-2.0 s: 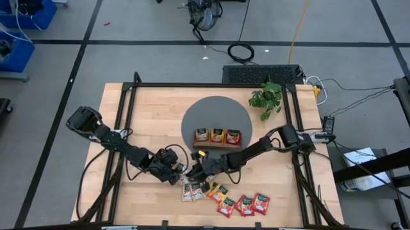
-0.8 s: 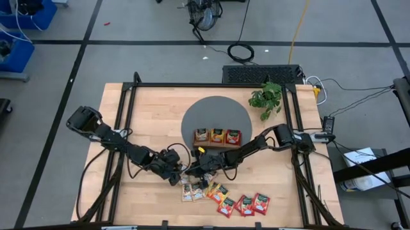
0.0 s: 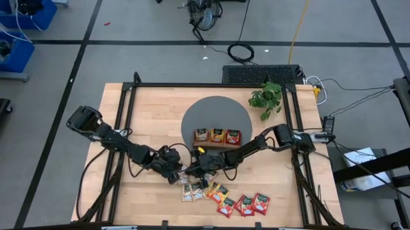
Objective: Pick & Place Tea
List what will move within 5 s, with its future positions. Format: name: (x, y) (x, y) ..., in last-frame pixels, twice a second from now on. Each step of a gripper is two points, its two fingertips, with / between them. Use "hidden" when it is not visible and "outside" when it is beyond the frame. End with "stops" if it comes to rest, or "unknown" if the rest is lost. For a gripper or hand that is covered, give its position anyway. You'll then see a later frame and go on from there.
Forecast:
white tea packet: (186, 176) (187, 177) (191, 180) (194, 179) (197, 179) (200, 178) (202, 178) (205, 176) (207, 175) stops
robot's left gripper: (181, 165)/(181, 165) (186, 169)/(186, 169) (191, 174)/(191, 174) (199, 172)/(199, 172) (202, 172)/(202, 172) (202, 172)/(202, 172) (199, 172)/(199, 181) (200, 163)/(203, 174) (204, 167)/(205, 171) (203, 172)/(203, 172) (198, 170)/(198, 170)
robot's right gripper: (186, 171)/(186, 171) (190, 176)/(190, 170) (205, 177)/(204, 166) (205, 175)/(203, 165) (205, 173)/(204, 166) (204, 170)/(204, 170) (207, 167)/(207, 167) (212, 169)/(212, 169) (212, 169)/(212, 169) (212, 169)/(212, 169) (213, 167)/(212, 161)

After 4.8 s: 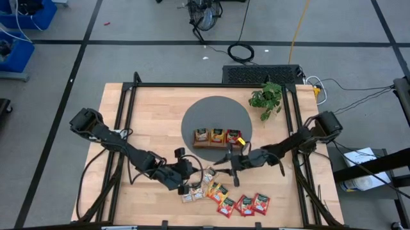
white tea packet: (209, 174) (209, 174) (208, 174) (207, 174) (206, 174) (203, 153) (201, 133) stops
robot's left gripper: (198, 170)/(198, 170) (198, 171)/(198, 171) (199, 170)/(199, 170) (199, 168)/(199, 168) (199, 169)/(199, 171) (185, 171)/(186, 177) (178, 180)/(179, 183) (179, 180)/(179, 181) (179, 179)/(179, 180) (181, 175)/(181, 177) (199, 193)/(199, 195)
robot's right gripper: (213, 169)/(212, 164) (206, 166)/(205, 160) (205, 170)/(204, 164) (203, 170)/(202, 166) (201, 168)/(201, 168) (199, 146)/(199, 146) (204, 131)/(204, 131) (202, 134)/(202, 134) (203, 135)/(203, 134) (202, 134)/(204, 129) (221, 173)/(221, 173)

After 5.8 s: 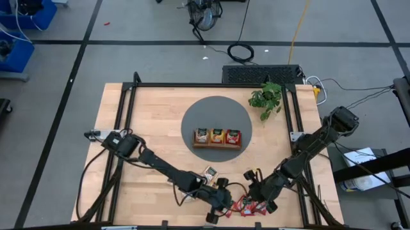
robot's left gripper: (231, 207)/(230, 208) (225, 208)/(225, 210) (225, 208)/(224, 210) (225, 208)/(224, 210) (229, 218)/(229, 218) (231, 215)/(231, 215) (239, 199)/(238, 205) (238, 198)/(238, 204) (239, 196)/(239, 202) (240, 192)/(240, 197) (241, 195)/(241, 200)
robot's right gripper: (247, 203)/(246, 200) (242, 203)/(238, 197) (242, 204)/(238, 198) (244, 206)/(240, 202) (241, 203)/(240, 201) (248, 214)/(248, 214) (248, 225)/(248, 225) (243, 217)/(243, 217) (242, 213)/(242, 213) stops

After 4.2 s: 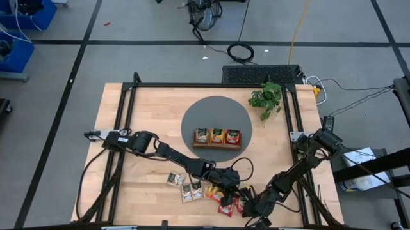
red tea packet: (244, 205) (243, 204) (243, 203) (241, 195) (238, 188) (236, 188) (235, 189) (234, 189) (234, 188) (234, 165) (233, 144)
red tea packet: (243, 204) (243, 203) (242, 202) (240, 195) (238, 189) stops
robot's left gripper: (239, 192)/(239, 198) (241, 193)/(241, 199) (242, 194)/(242, 199) (240, 200)/(240, 201) (231, 192)/(231, 192) (227, 193)/(227, 194) (227, 193)/(227, 193) (229, 188)/(229, 188) (228, 187)/(228, 189) (198, 196)/(197, 199) (189, 195)/(189, 196)
robot's right gripper: (242, 213)/(242, 213) (241, 213)/(241, 213) (240, 211)/(240, 211) (238, 207)/(238, 207) (238, 212)/(237, 210) (234, 198)/(233, 190) (233, 193)/(232, 184) (232, 191)/(231, 187) (231, 188)/(231, 188) (235, 170)/(235, 170) (233, 137)/(233, 137)

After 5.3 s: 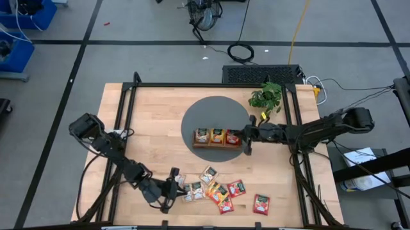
yellow tea packet: (219, 194) (219, 194) (219, 194) (219, 194) (219, 194) (219, 194) (219, 194) (217, 191) (211, 182) (210, 180) (212, 177)
yellow tea packet: (214, 190) (214, 190) (214, 190) (214, 190) (214, 190) (214, 190) (214, 190) (212, 188) (208, 181) (209, 179) (211, 178)
white tea packet: (208, 174) (208, 174) (208, 174) (208, 174) (207, 175) (203, 176) (198, 176) (196, 177) stops
robot's left gripper: (189, 194)/(188, 195) (189, 195)/(189, 196) (189, 195)/(189, 196) (191, 195)/(190, 196) (207, 190)/(207, 190) (207, 176)/(207, 176) (195, 176)/(195, 176) (201, 182)/(201, 185) (208, 185)/(208, 188) stops
robot's right gripper: (232, 133)/(232, 133) (230, 135)/(230, 135) (229, 134)/(230, 131) (227, 153)/(227, 150) (227, 189)/(226, 189) (220, 190)/(220, 190) (220, 191)/(220, 191) (218, 189)/(218, 189) (213, 178)/(213, 178) (216, 178)/(216, 177) (216, 177)/(216, 172)

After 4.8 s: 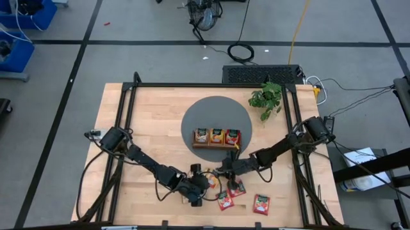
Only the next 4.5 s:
yellow tea packet: (211, 178) (214, 176) (215, 176) (215, 160) (215, 149) (216, 144) (217, 139) stops
robot's left gripper: (209, 184)/(209, 186) (210, 184)/(211, 186) (210, 184)/(210, 186) (212, 194)/(212, 197) (205, 209)/(204, 212) (199, 213)/(198, 216) (199, 212)/(198, 215) (199, 212)/(198, 214) (199, 211)/(198, 214) (199, 208)/(198, 211)
robot's right gripper: (216, 174)/(216, 171) (216, 178)/(217, 173) (217, 177)/(217, 177) (223, 170)/(223, 170) (219, 138)/(219, 138) (219, 136)/(219, 136) (218, 136)/(218, 135) (218, 135)/(218, 131) (217, 123)/(217, 119) (217, 169)/(217, 168)

